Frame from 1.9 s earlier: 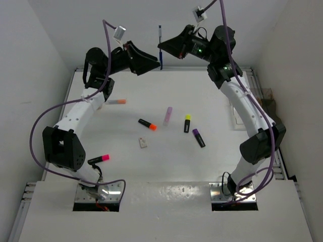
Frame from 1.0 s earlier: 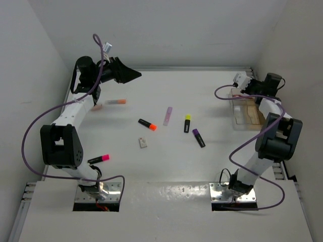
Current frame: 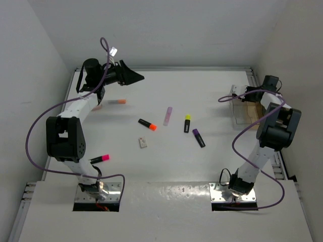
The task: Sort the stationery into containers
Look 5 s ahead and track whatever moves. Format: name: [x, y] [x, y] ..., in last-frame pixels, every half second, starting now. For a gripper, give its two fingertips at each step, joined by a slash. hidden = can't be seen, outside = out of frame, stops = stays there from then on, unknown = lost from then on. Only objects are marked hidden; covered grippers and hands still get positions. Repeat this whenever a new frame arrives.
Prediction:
small pink stapler: [96, 107] [96, 107] [96, 107] [96, 107] [96, 107] [96, 107] [96, 107] [100, 108] [111, 106] [125, 101] [139, 97]
robot's left gripper: [139, 77]/[144, 77] [134, 77]/[143, 79] [91, 78]/[104, 85] [85, 102]/[92, 108] [86, 99]/[89, 102] [90, 102]/[93, 105] [91, 101]/[94, 105] [95, 105]/[95, 105] [101, 112]/[101, 112] [117, 103]/[117, 103] [132, 96]/[133, 96]
robot's right gripper: [244, 94]/[245, 92] [243, 91]/[246, 85] [209, 94]/[221, 84] [194, 111]/[203, 104] [193, 112]/[201, 106] [192, 112]/[201, 107] [192, 112]/[200, 107] [191, 113]/[199, 108] [182, 107]/[189, 106] [154, 99]/[161, 105] [141, 93]/[148, 99]

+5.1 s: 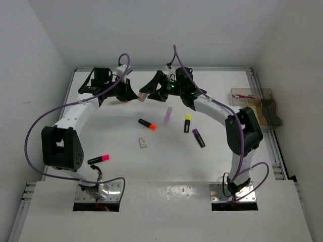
small pink stapler: [143, 96] [145, 94] [153, 92] [189, 92] [250, 101] hidden hidden hidden hidden hidden hidden
robot's left gripper: [137, 96]/[137, 97] [139, 94]/[139, 95] [139, 94]/[142, 95] [129, 89]/[140, 95] [131, 92]/[141, 98] [132, 90]/[143, 97] [133, 92]/[144, 98] [133, 91]/[144, 98] [133, 91]/[144, 98] [139, 112]/[145, 125] [139, 132]/[132, 149]
robot's right gripper: [140, 91]/[147, 96] [143, 92]/[149, 96] [145, 92]/[147, 94] [195, 85]/[198, 85] [261, 100]/[264, 99] [276, 112]/[280, 111] [272, 114]/[276, 113] [267, 112]/[271, 111] [264, 113]/[274, 109] [240, 93]/[250, 89] [219, 108]/[227, 107]

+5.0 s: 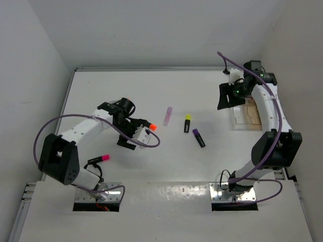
white eraser: [143, 143] hidden hidden hidden hidden [179, 102] [180, 103] [187, 102] [196, 101] hidden hidden
robot's left gripper: [140, 132]/[132, 148] [150, 136]/[139, 145] [149, 139]/[140, 145] [148, 135]/[145, 139] [169, 101]/[171, 106] [176, 101]/[178, 106] [177, 103]/[179, 108] [175, 96]/[182, 111] [152, 84]/[163, 95] [148, 81]/[159, 92] [154, 84]/[164, 97]
robot's right gripper: [219, 108]/[227, 107] [226, 109]/[234, 109] [226, 111]/[235, 111] [221, 111]/[229, 112] [199, 101]/[204, 103] [183, 91]/[187, 95] [178, 97]/[182, 100] [181, 101]/[182, 101] [232, 92]/[234, 92] [272, 104]/[274, 103] [270, 104]/[272, 103]

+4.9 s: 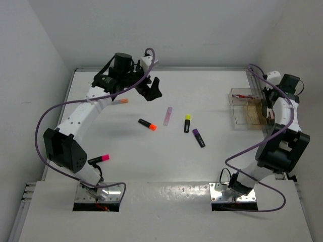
pastel orange highlighter: [118, 102] [118, 102] [118, 102] [118, 102] [118, 102] [118, 102] [119, 103] [140, 86] [163, 90] [168, 92] [171, 89]
robot's left gripper: [152, 82]/[162, 95] [153, 87]/[163, 99] [149, 86]/[160, 98] [141, 100]/[151, 110] [113, 87]/[122, 97] [113, 98]/[118, 107] [116, 106]/[118, 109] [135, 91]/[137, 93] [160, 92]/[162, 95] [165, 93]/[168, 96] [170, 90]/[172, 92]
robot's right gripper: [271, 103]/[273, 103] [270, 100]/[272, 100] [262, 100]/[271, 99] [230, 100]/[238, 98] [218, 109]/[225, 107] [216, 108]/[223, 107] [206, 104]/[213, 103] [186, 85]/[191, 87] [170, 78]/[177, 81] [169, 79]/[176, 82] [167, 81]/[171, 82]

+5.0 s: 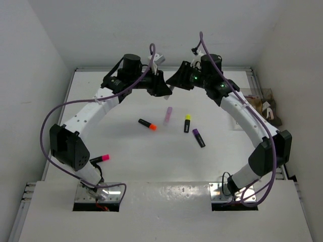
pastel orange highlighter: [171, 89] [182, 87] hidden [259, 108] [254, 111] [251, 114] [250, 114] [250, 114] [250, 114] hidden hidden
pastel purple highlighter: [168, 116] [168, 116] [168, 116] [168, 116] [168, 116] [168, 116] [168, 116] [168, 116] [173, 109] [184, 94] [187, 93]
robot's left gripper: [170, 90]/[172, 92] [162, 86]/[173, 93] [148, 90]/[160, 98] [146, 92]/[158, 101] [145, 96]/[158, 105] [160, 108]/[171, 115] [165, 111]/[171, 115] [166, 116]/[170, 119] [172, 110]/[175, 112] [184, 91]/[187, 93] [186, 94]/[189, 95]
robot's right gripper: [167, 81]/[171, 82] [184, 78]/[187, 79] [254, 93]/[257, 92] [256, 105]/[259, 105] [251, 107]/[259, 106] [237, 89]/[247, 88] [231, 95]/[240, 95] [230, 95]/[238, 95] [218, 96]/[225, 99] [195, 80]/[201, 83] [190, 79]/[197, 82]

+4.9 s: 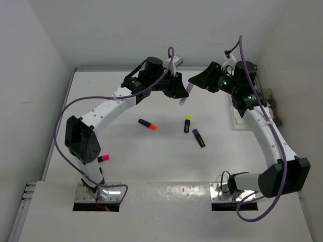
pastel purple highlighter: [187, 93] [188, 94] [188, 94] [189, 93] [226, 91] [254, 105] [258, 112] [254, 114] stops
robot's left gripper: [185, 93]/[188, 94] [186, 94]/[189, 95] [187, 94]/[190, 95] [187, 93]/[190, 94] [170, 87]/[181, 93] [155, 91]/[166, 98] [147, 93]/[160, 100] [119, 97]/[132, 104] [100, 135]/[104, 149] [98, 148]/[102, 162] [99, 149]/[103, 160]
robot's right gripper: [190, 79]/[196, 82] [190, 80]/[196, 82] [191, 82]/[196, 84] [188, 86]/[190, 87] [217, 79]/[220, 80] [254, 103]/[257, 102] [255, 108]/[258, 107] [250, 108]/[261, 106] [239, 101]/[250, 99] [238, 103]/[250, 101] [237, 105]/[249, 103]

